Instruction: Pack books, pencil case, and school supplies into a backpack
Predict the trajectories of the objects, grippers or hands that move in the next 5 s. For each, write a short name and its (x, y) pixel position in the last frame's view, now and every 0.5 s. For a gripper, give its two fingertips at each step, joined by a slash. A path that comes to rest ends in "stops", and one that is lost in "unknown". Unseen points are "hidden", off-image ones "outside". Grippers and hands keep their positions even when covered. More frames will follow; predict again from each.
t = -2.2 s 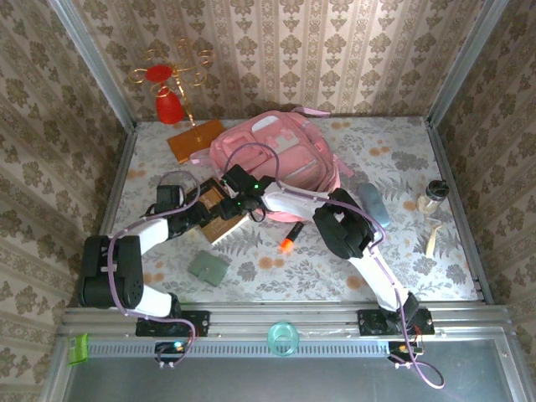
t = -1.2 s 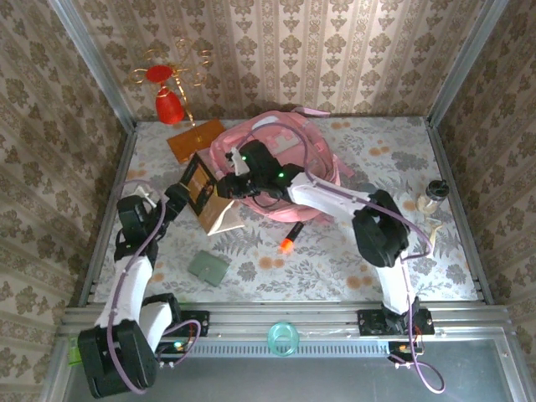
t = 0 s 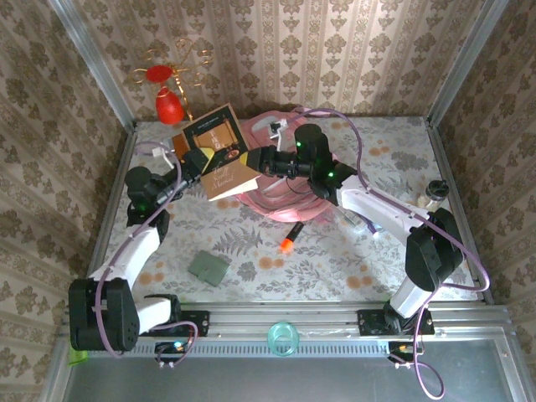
brown and black book: (221, 152) (231, 157) (237, 157) (246, 156) (267, 153) (327, 150) (360, 158) (358, 163) (355, 170) (347, 183) (321, 193)
left gripper: (213, 152)/(209, 163) (219, 157)/(216, 165) (225, 158)/(224, 166) (235, 157)/(233, 165) (247, 159)/(245, 166) (271, 175)/(270, 182) (295, 209)/(291, 215) (298, 205)/(294, 212) (293, 199)/(289, 205) (281, 186)/(277, 191) (269, 168)/(265, 174)
right gripper: (240, 157)/(242, 164) (252, 163)/(254, 168) (256, 163)/(259, 169) (260, 164)/(263, 170) (276, 162)/(279, 168) (333, 155)/(335, 160) (363, 161)/(365, 167) (361, 166)/(363, 172) (359, 173)/(360, 178) (350, 188)/(351, 194) (326, 195)/(328, 201)

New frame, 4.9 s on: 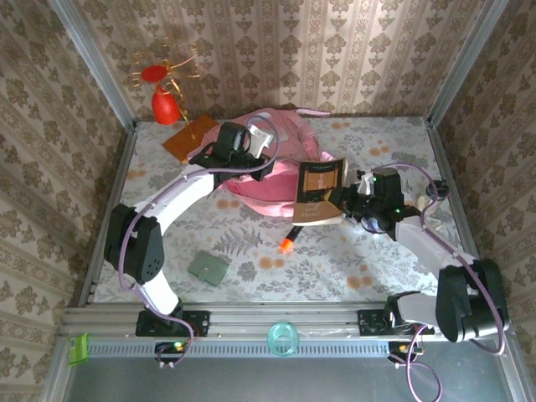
brown and black book: (320, 193) (325, 193) (317, 199) (301, 189) (299, 173) (298, 167) (295, 162) (290, 159) (286, 157) hidden hidden
pink backpack: (266, 161) (265, 160) (266, 160) (269, 161) (269, 162) (269, 162) (269, 163) (269, 163) (271, 163) (279, 162) (283, 161)
left gripper: (269, 169)/(265, 174) (270, 166)/(265, 171) (280, 168)/(276, 173) (283, 166)/(279, 171) (284, 158)/(280, 163) (283, 158)/(279, 163) (282, 157)/(278, 162) (279, 156)/(275, 161) (281, 157)/(277, 162) (306, 163)/(302, 171) (285, 157)/(283, 166)
right gripper: (325, 195)/(327, 201) (330, 197)/(332, 203) (322, 202)/(324, 208) (306, 191)/(307, 197) (302, 176)/(304, 182) (300, 170)/(301, 175) (298, 165)/(300, 171) (299, 162)/(299, 168) (305, 163)/(304, 171) (332, 184)/(331, 191) (326, 195)/(325, 202)

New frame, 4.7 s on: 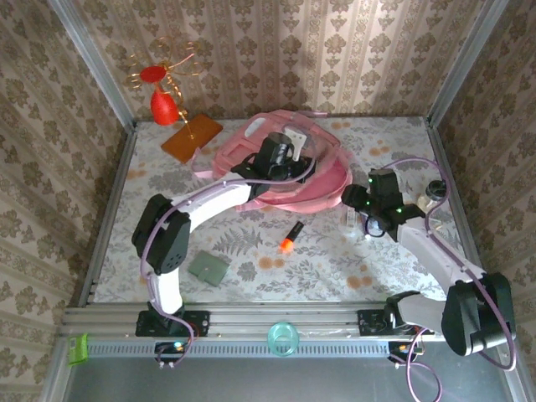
left gripper: (316, 166)/(312, 174) (265, 151)/(264, 160) (266, 176)/(264, 185) (267, 202)/(264, 211) (269, 222)/(266, 230) (274, 217)/(272, 224) (275, 210)/(274, 216) (264, 205)/(265, 211) stops
right gripper: (343, 192)/(342, 199) (315, 197)/(314, 204) (318, 189)/(317, 197) (320, 182)/(319, 190) (322, 177)/(321, 186) (320, 185)/(319, 193) (314, 200)/(314, 209) (289, 220)/(290, 231) (281, 216)/(278, 229) (280, 215)/(278, 226) (280, 212)/(280, 223)

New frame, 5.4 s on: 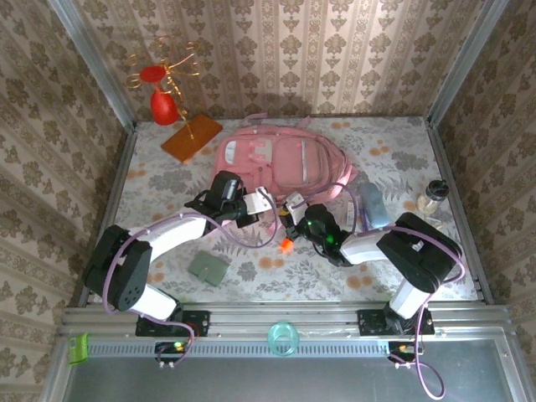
pink backpack: (281, 163) (281, 167) (278, 168) (276, 174) (275, 174) (270, 174) (265, 174) (260, 178) (260, 178) (258, 178) (255, 178)
left gripper: (266, 208)/(267, 214) (265, 209)/(266, 215) (256, 208)/(257, 214) (278, 204)/(280, 234) (286, 207)/(288, 233) (273, 204)/(275, 224) (260, 201)/(261, 216) (264, 195)/(275, 229) (285, 207)/(289, 229) (282, 215)/(282, 225) (264, 216)/(265, 222)
right gripper: (281, 210)/(281, 221) (305, 223)/(307, 241) (308, 223)/(312, 243) (300, 228)/(305, 245) (304, 226)/(307, 242) (311, 219)/(313, 231) (317, 211)/(319, 220) (301, 217)/(303, 225) (301, 218)/(302, 226) (307, 216)/(309, 223) (313, 208)/(315, 216)

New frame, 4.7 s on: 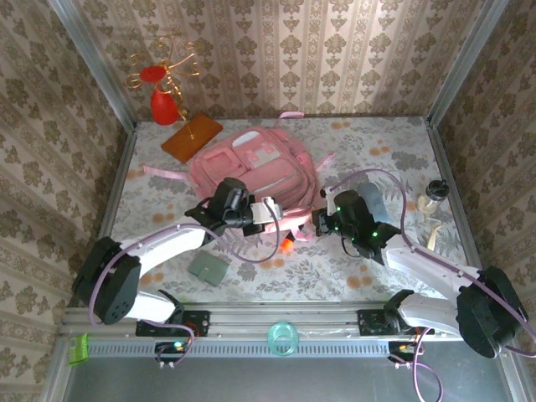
pink backpack: (255, 178) (255, 178) (254, 181) (254, 184) (255, 186) (258, 184) (261, 181) (264, 183) (266, 183) (262, 174) (261, 171)
left gripper: (274, 216)/(275, 223) (257, 215)/(259, 222) (267, 215)/(269, 222) (277, 215)/(279, 221) (275, 215)/(276, 221) (260, 215)/(261, 222) (263, 214)/(263, 220) (278, 214)/(278, 220) (279, 213)/(279, 220) (239, 200)/(239, 209) (228, 196)/(229, 205)
right gripper: (312, 212)/(314, 219) (314, 206)/(316, 214) (311, 208)/(313, 216) (308, 211)/(310, 218) (310, 208)/(311, 215) (317, 197)/(318, 205) (320, 188)/(321, 195) (325, 183)/(325, 190) (323, 177)/(323, 185) (300, 166)/(300, 175) (301, 166)/(301, 175)

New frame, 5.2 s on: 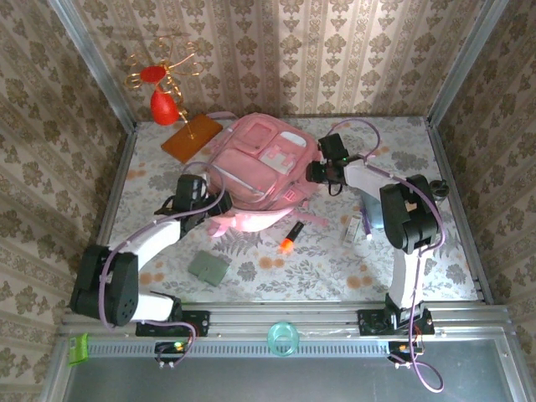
pink backpack: (262, 171) (269, 172) (269, 168) (270, 168) (271, 168) (271, 168) (271, 168) (271, 168) (271, 168) (273, 169) (276, 170)
orange and black highlighter: (291, 237) (287, 244) (284, 248) stops
left gripper: (229, 199)/(230, 206) (234, 183)/(235, 189) (225, 164)/(226, 171) (273, 197)/(272, 204) (292, 203)/(290, 210) (292, 203)/(290, 210) (291, 204)/(289, 211) (289, 205)/(288, 212) (290, 206)/(288, 213) (290, 206)/(287, 213) (278, 208)/(275, 215)
right gripper: (307, 169)/(307, 178) (316, 189)/(314, 198) (306, 195)/(306, 204) (304, 182)/(304, 190) (303, 178)/(303, 187) (303, 181)/(303, 189) (303, 184)/(302, 193) (303, 188)/(302, 196) (304, 184)/(301, 192) (309, 182)/(306, 190) (317, 178)/(313, 186)

